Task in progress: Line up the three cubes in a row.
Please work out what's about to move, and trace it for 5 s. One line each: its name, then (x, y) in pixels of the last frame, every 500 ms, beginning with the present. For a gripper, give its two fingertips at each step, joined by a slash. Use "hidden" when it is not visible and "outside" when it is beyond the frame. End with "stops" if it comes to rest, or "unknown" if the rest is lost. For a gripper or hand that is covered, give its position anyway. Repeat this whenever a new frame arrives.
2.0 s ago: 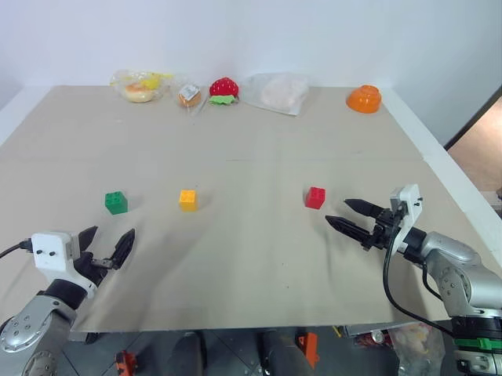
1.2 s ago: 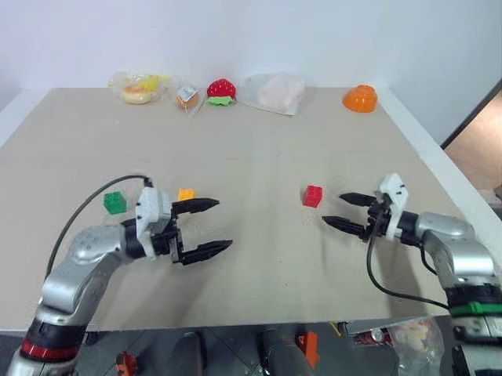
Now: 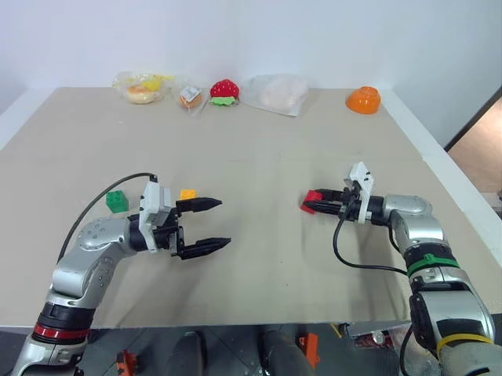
red cube: (311, 201) (293, 231) (291, 244) stops
green cube: (117, 202) (117, 202) (117, 202) (117, 202) (117, 202) (117, 202) (117, 202) (117, 202) (121, 180) (129, 143) (184, 166)
left gripper: (222, 202)/(231, 239) (202, 229)/(203, 268) (206, 237)/(205, 276) (199, 226)/(206, 260) (176, 221)/(195, 244) (157, 202)/(184, 211) (114, 218)/(148, 221) (99, 208)/(135, 207) (106, 178)/(137, 177) (120, 136)/(146, 137) (185, 157)/(202, 168)
right gripper: (313, 190)/(303, 203) (290, 218)/(285, 236) (286, 231)/(284, 250) (300, 226)/(301, 258) (318, 157)/(312, 195) (296, 185)/(290, 220) (283, 188)/(279, 224) (278, 193)/(273, 230) (281, 194)/(276, 230) (286, 194)/(280, 230) (297, 197)/(289, 233)

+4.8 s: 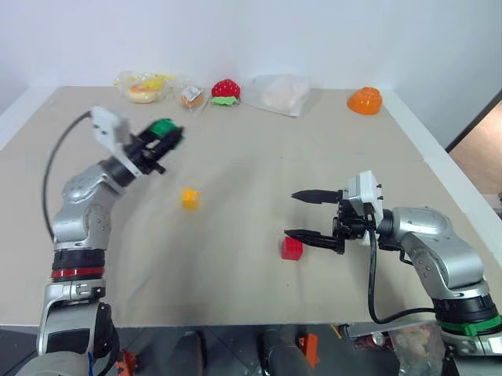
green cube: (163, 130) (215, 220) (235, 239) (246, 241) stops
yellow cube: (188, 199) (188, 199) (188, 199) (188, 199) (188, 199) (188, 199) (188, 199) (188, 199) (191, 199) (196, 201) (197, 217)
left gripper: (158, 121)/(184, 128) (226, 213)/(230, 229) (247, 232)/(248, 250) (258, 234)/(259, 251) (251, 227)/(254, 253) (217, 213)/(222, 244) (176, 197)/(190, 218) (171, 192)/(189, 206) (183, 196)/(202, 209) (188, 199)/(208, 211) (192, 213)/(205, 227)
right gripper: (291, 195)/(284, 232) (305, 200)/(296, 236) (308, 201)/(297, 237) (308, 201)/(297, 237) (308, 201)/(297, 237) (309, 203)/(299, 239) (300, 197)/(293, 235) (293, 194)/(287, 233) (292, 195)/(286, 234) (292, 196)/(286, 236) (294, 205)/(290, 246)

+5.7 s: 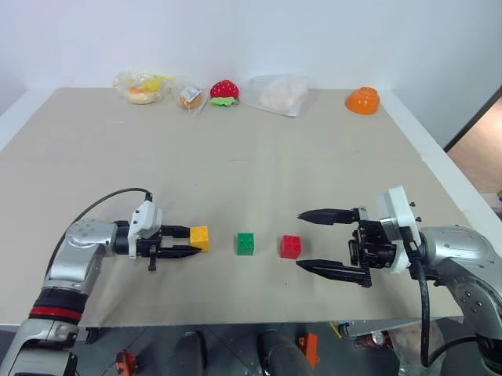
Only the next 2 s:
left gripper: (198, 233)/(202, 250) (196, 236)/(200, 253) (202, 232)/(203, 257) (179, 235)/(178, 267) (155, 222)/(164, 251)
right gripper: (297, 217)/(296, 262) (303, 216)/(298, 258) (303, 213)/(298, 255) (312, 199)/(305, 238) (326, 191)/(315, 225)

